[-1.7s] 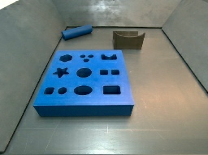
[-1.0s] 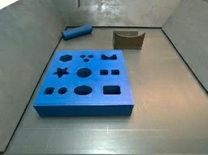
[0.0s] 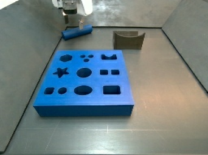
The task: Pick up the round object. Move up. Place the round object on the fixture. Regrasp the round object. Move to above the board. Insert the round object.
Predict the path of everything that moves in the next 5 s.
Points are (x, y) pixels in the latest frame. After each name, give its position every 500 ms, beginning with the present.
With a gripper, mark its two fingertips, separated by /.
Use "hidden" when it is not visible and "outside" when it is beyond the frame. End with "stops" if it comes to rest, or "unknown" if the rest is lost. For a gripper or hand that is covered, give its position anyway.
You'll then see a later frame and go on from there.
blue cylinder: (77, 32) (77, 32) (77, 32) (77, 32) (78, 33) (78, 33) (78, 32) (77, 26) (77, 17) (75, 7) (71, 1)
gripper: (81, 29)/(68, 25) (81, 31)/(70, 26) (80, 35)/(70, 30) (81, 41)/(72, 34) (78, 39)/(75, 36) (78, 38)/(74, 36) (78, 38)/(74, 36) (78, 32)/(74, 29) (77, 23)/(73, 21) (77, 13)/(72, 11) (75, 1)/outside

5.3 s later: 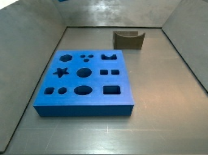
blue cylinder: (65, 0) (75, 0) (86, 1) (98, 1) (108, 0) (117, 1) (126, 2) (130, 7) (130, 17) (130, 27) (130, 28)
gripper: outside outside (94, 0)/(84, 0) (104, 1)/(94, 2) (115, 3)/(104, 4) (124, 4)/(114, 4) (133, 4)/(123, 4) (136, 11)/(127, 11) (135, 28)/(126, 27) (135, 32)/(126, 31) (141, 31)/(121, 30)

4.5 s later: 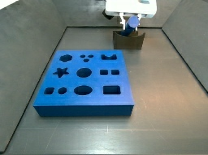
gripper: (135, 32)/(126, 31) (141, 31)/(121, 30) (145, 16)/(124, 15) (150, 2)/(127, 0) outside outside outside outside outside outside outside

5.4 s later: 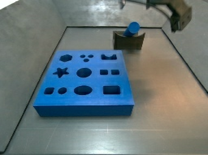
blue cylinder: (131, 30) (131, 30) (132, 28) (135, 22) (140, 8) (140, 1) (125, 0) (110, 0) (101, 1) (99, 7) (98, 17)
gripper: (145, 10)/(123, 9) (143, 25)/(122, 26) (136, 33)/(127, 34) (142, 23)/(132, 22) (149, 6)/(138, 5) outside outside outside outside outside outside

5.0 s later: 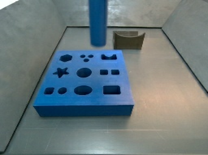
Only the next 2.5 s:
blue cylinder: (98, 17) (83, 37) (82, 43) (80, 49) (80, 56) (82, 61)
gripper: outside (92, 28)/(75, 28) (92, 38)/(76, 38) (85, 40)/(70, 40) (88, 50)/(73, 50) (88, 59)/(73, 58)

